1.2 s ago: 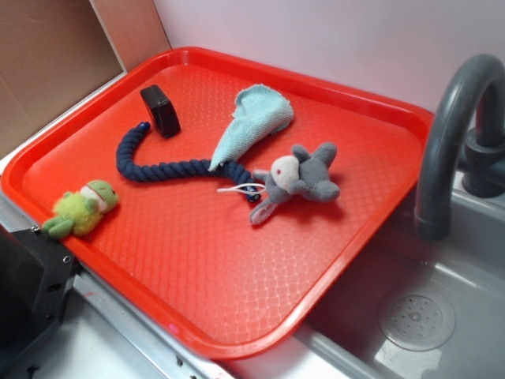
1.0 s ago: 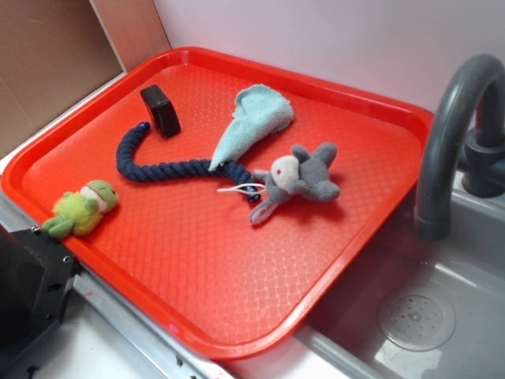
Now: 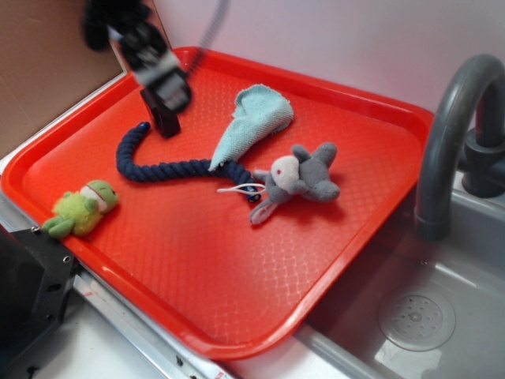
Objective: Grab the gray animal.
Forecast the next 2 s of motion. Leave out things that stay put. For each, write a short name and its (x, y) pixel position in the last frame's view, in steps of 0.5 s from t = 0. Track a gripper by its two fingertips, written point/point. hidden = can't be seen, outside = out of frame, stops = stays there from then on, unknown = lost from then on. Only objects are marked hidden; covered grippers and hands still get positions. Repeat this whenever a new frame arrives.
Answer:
gray plush animal: (297, 178) (297, 178) (299, 178) (311, 180) (288, 167)
robot's right gripper: (161, 76)/(184, 108) (257, 130)/(278, 174) (288, 165)/(307, 211) (298, 178)/(315, 216) (269, 163)/(288, 191)

